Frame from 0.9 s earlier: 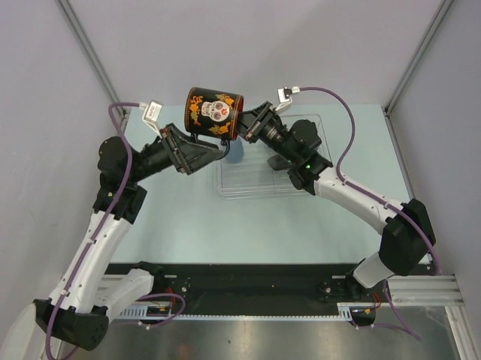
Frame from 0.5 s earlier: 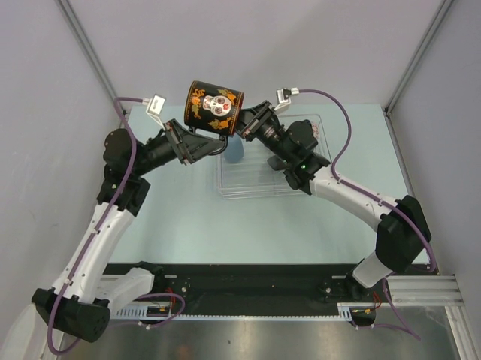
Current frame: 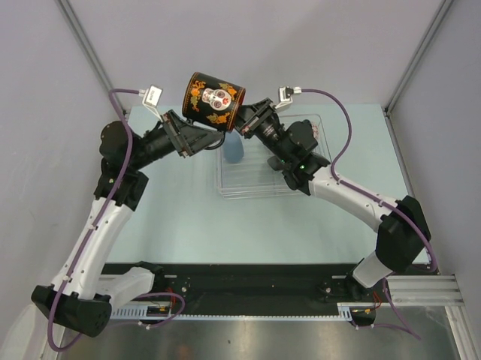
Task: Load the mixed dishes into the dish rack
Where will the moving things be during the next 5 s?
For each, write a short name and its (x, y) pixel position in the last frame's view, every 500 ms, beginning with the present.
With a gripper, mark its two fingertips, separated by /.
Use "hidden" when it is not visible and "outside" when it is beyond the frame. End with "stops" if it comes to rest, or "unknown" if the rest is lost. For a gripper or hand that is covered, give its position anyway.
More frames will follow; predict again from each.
black mug with skull pattern: (213, 103) (213, 106) (207, 107) (201, 113) (223, 134) (241, 150) (248, 157) (250, 165) (251, 168) (249, 172) (248, 172)
robot's left gripper: (220, 133)/(223, 133) (224, 136)/(224, 135) (213, 133)/(214, 133) (204, 138)/(206, 138) (219, 161)/(222, 162) (229, 167)/(232, 168) (235, 172)/(237, 174) (237, 181)/(239, 183) (234, 175)/(247, 184) (229, 176)/(244, 188) (225, 169)/(241, 183)
robot's right gripper: (218, 108)/(218, 108) (215, 109)/(215, 110) (212, 118)/(214, 121) (265, 126)/(274, 135) (304, 139)/(317, 143) (307, 149)/(324, 153) (313, 149)/(332, 156) (314, 151)/(333, 159) (316, 151)/(334, 159) (317, 151)/(336, 158) (315, 160)/(338, 169)

